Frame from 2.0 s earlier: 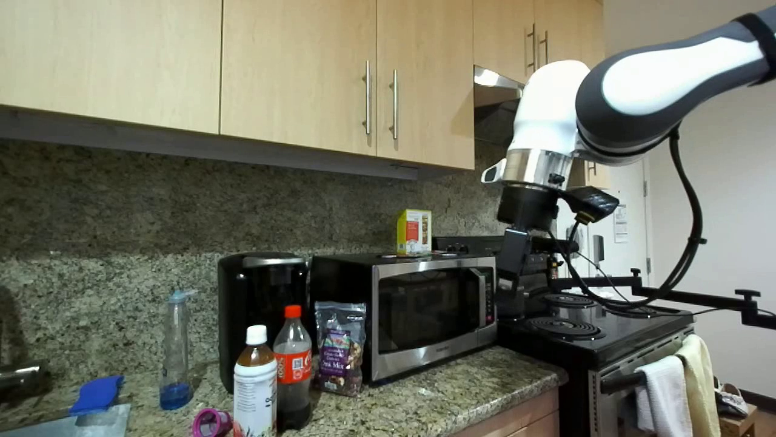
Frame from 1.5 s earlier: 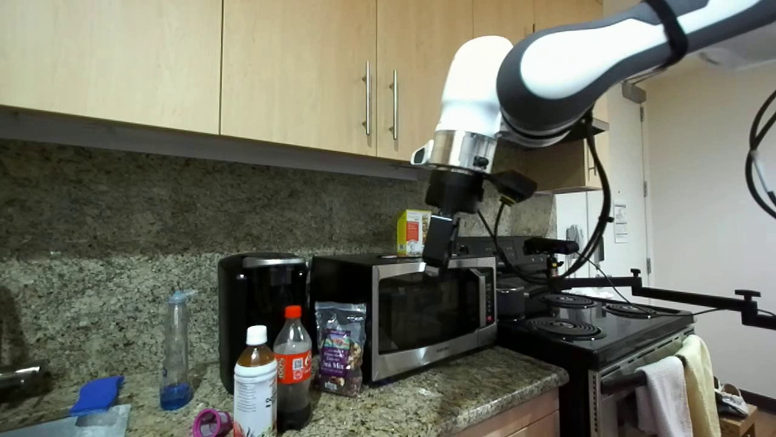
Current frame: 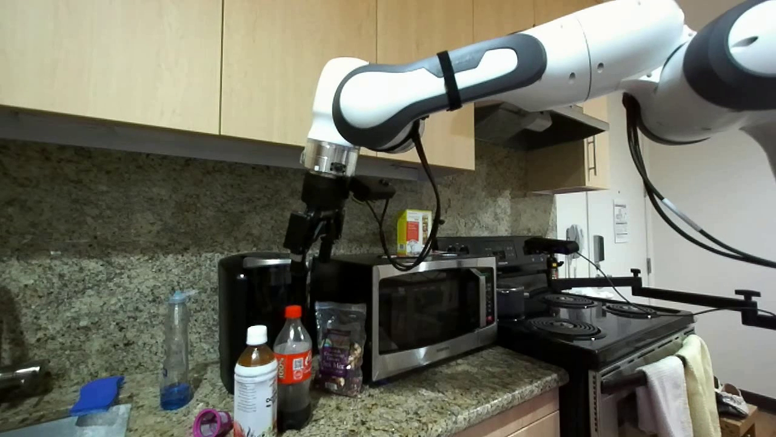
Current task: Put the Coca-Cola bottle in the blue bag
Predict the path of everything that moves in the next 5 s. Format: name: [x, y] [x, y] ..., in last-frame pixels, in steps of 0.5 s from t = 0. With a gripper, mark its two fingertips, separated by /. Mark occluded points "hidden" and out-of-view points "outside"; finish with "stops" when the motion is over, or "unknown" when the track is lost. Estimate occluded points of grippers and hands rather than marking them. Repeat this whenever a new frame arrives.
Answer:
gripper: [323, 263]/[297, 274] [325, 273]/[299, 285] [311, 282]/[282, 295] [309, 285]/[280, 299] [306, 303]/[281, 316] [297, 304]/[285, 310] [295, 306]/[290, 309] [302, 301]/[282, 312] [307, 295]/[278, 310] [312, 293]/[284, 308] [308, 291]/[290, 299]

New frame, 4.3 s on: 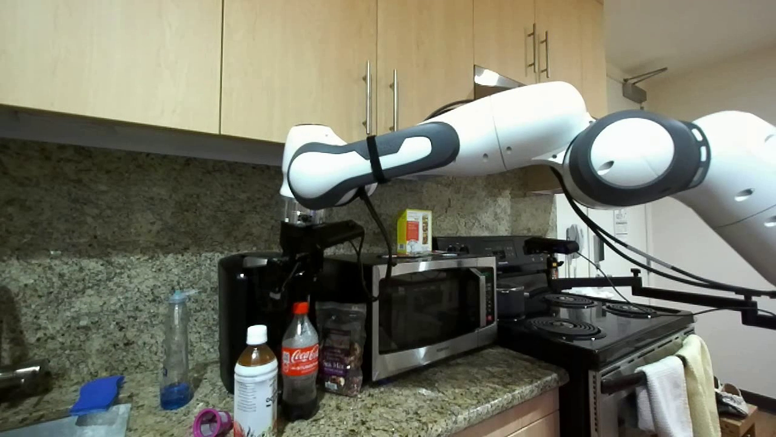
gripper: [308, 293]/[280, 308] [310, 290]/[287, 302] [310, 288]/[291, 298] [316, 284]/[288, 297] [319, 285]/[291, 299] [318, 286]/[290, 299] [326, 294]/[299, 309] [329, 304]/[306, 319] [322, 315]/[301, 331] [316, 308]/[295, 323] [311, 317]/[299, 326]

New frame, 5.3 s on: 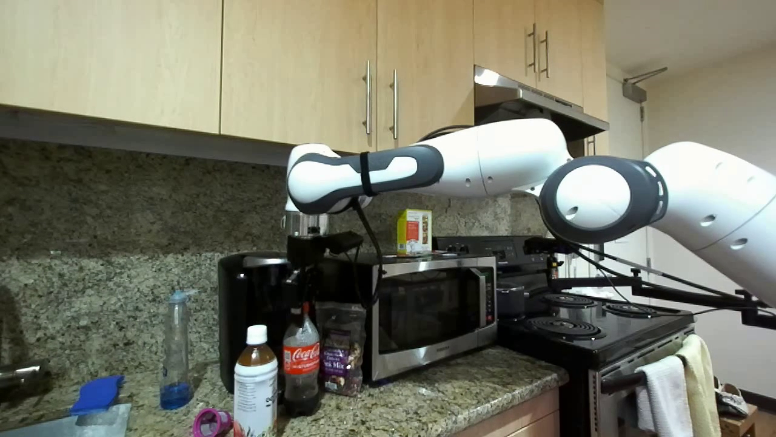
Coca-Cola bottle: [301, 361] [301, 359] [290, 329] [293, 281] [301, 269] [309, 260] [292, 255] [282, 249] [266, 273] [249, 300] [234, 318]
gripper: [308, 317]/[300, 324] [308, 316]/[300, 322] [299, 285]/[292, 290] [302, 236]/[297, 239] [316, 203]/[313, 206] [316, 212]/[313, 215] [300, 205]/[297, 207] [290, 188]/[289, 190] [267, 235]/[273, 239] [242, 239]/[254, 244] [228, 213]/[244, 220]

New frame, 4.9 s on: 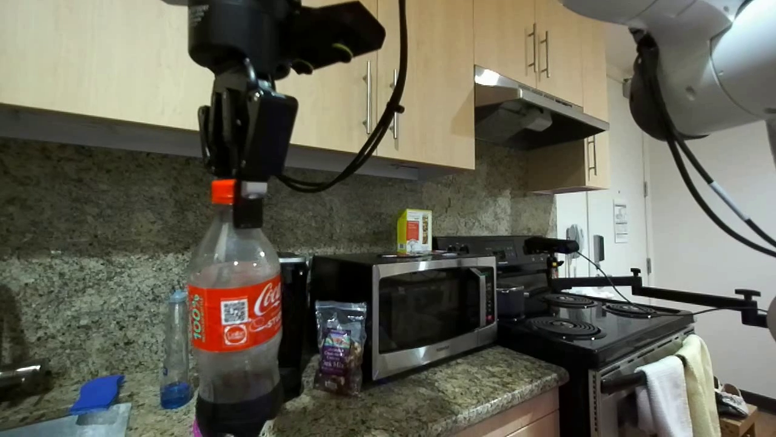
Coca-Cola bottle: [236, 319] [232, 324] [239, 365] [228, 390] [211, 370] [215, 390] [215, 431] [182, 436] hidden hidden hidden
gripper: [232, 220]/[247, 227] [227, 217]/[246, 224] [225, 252]/[250, 258] [210, 269]/[243, 275] [193, 213]/[236, 218] [199, 250]/[239, 254] [200, 342]/[233, 344] outside outside outside outside

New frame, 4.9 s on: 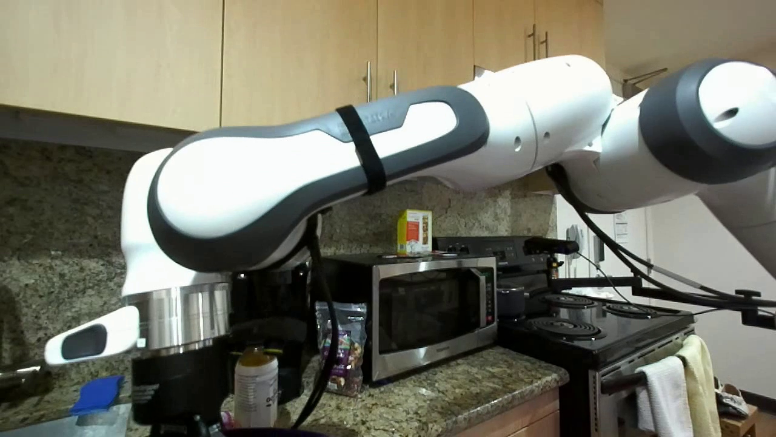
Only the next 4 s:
gripper: outside outside outside outside outside outside [188, 288]/[202, 344] [291, 232]/[295, 257] [328, 245]/[326, 264]

